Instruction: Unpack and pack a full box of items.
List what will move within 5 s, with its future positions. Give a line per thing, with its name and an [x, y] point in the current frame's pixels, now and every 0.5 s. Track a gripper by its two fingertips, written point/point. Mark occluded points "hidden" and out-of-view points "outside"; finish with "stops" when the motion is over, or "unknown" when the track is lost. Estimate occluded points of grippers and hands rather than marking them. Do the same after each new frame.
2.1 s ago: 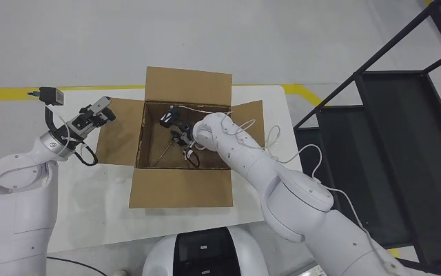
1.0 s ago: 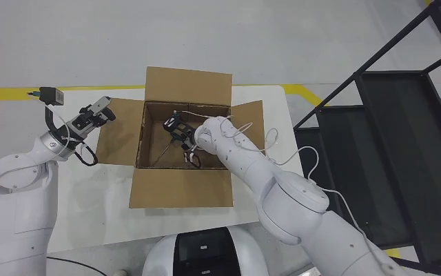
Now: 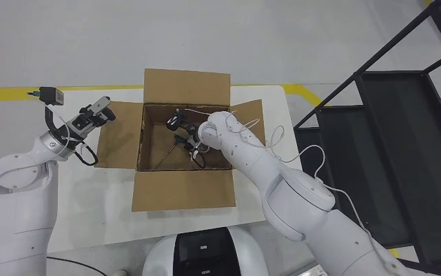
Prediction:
green T-handle hex key: [172, 148] [172, 148] [171, 150] [171, 148] [169, 143] [166, 138] [167, 140] [167, 134] [167, 134] [200, 132] [264, 133]
robot's right gripper: [179, 149]/[192, 134] [174, 153]/[194, 130] [180, 149]/[187, 140] [184, 139]/[184, 138] [184, 130]/[185, 129] [180, 129]/[180, 128] [184, 131]/[184, 130] [183, 125]/[184, 124] [183, 124]/[184, 124] [204, 124]/[205, 123] [288, 132]/[288, 131]

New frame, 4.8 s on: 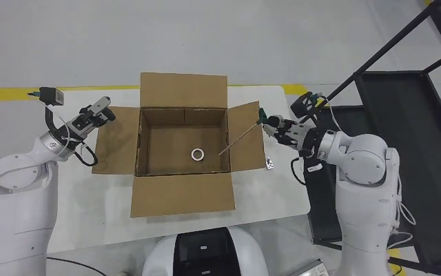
green T-handle hex key: [249, 129] [286, 140] [294, 158] [279, 174] [273, 176] stops
robot's right gripper: [263, 125]/[263, 125] [302, 147]/[303, 147] [310, 163]/[311, 163] [292, 181]/[293, 180] [283, 177]/[288, 176] [276, 159]/[307, 157] [258, 132]/[286, 115] [199, 157]/[225, 132] [190, 155]/[215, 131] [190, 155]/[215, 131] [181, 160]/[205, 133]

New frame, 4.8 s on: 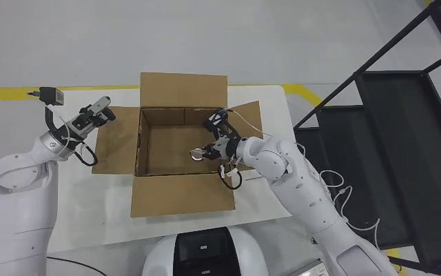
small tape roll: [198, 155] [198, 155] [198, 155] [195, 153] [193, 151] [187, 146] [172, 134] [171, 137] [174, 144] [251, 151] [272, 183]
robot's right gripper: [189, 155]/[215, 131] [176, 153]/[201, 128] [188, 153]/[202, 136] [196, 156]/[206, 142] [195, 154]/[200, 149] [189, 141]/[189, 141] [175, 129]/[175, 128] [172, 131]/[172, 131] [176, 140]/[176, 139] [249, 148]/[250, 147] [271, 181]/[272, 180]

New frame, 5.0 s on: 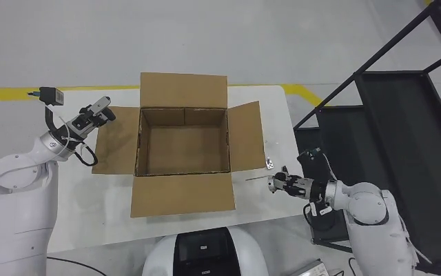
robot's right gripper: [271, 181]/[272, 180] [278, 178]/[278, 178] [274, 185]/[276, 184] [265, 184]/[293, 174] [272, 182]/[294, 170] [272, 182]/[294, 170] [272, 182]/[294, 170] [270, 187]/[294, 173] [270, 189]/[293, 179] [270, 186]/[282, 181] [268, 187]/[278, 183]

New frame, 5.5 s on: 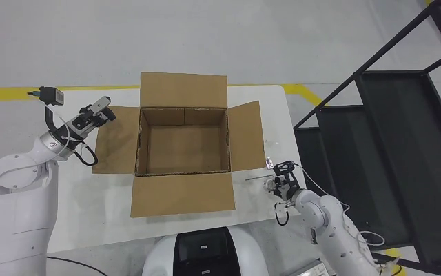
green T-handle hex key: [273, 176] [273, 176] [273, 176] hidden hidden [273, 176] [273, 176] [273, 176] [273, 176] [273, 175] [286, 164]
small tape roll: [269, 186] [282, 156] [250, 144] [205, 148] [199, 156] [199, 169] stops
robot's right gripper: [272, 182]/[273, 182] [295, 152]/[296, 152] [247, 142]/[248, 141] [206, 142]/[207, 141] [188, 154]/[212, 137] [236, 167]/[255, 138] [287, 169]/[310, 150] [277, 184]/[302, 165] [274, 184]/[299, 167] [278, 177]/[289, 170] [290, 164]/[295, 162]

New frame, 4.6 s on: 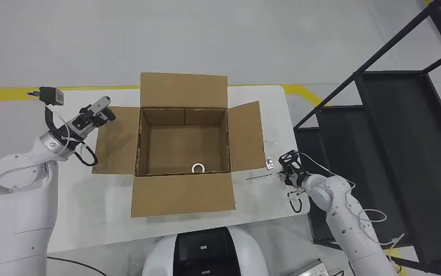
green T-handle hex key: [274, 175] [289, 161] [305, 141] [245, 136] [197, 147] [194, 152] [203, 159] stops
robot's right gripper: [281, 175]/[287, 171] [295, 161]/[300, 159] [315, 143]/[322, 140] [258, 133]/[264, 128] [203, 147]/[208, 142] [191, 156]/[217, 134] [258, 143]/[284, 122] [279, 149]/[306, 142] [265, 164]/[283, 158] [259, 168]/[273, 163] [265, 165]/[268, 164]

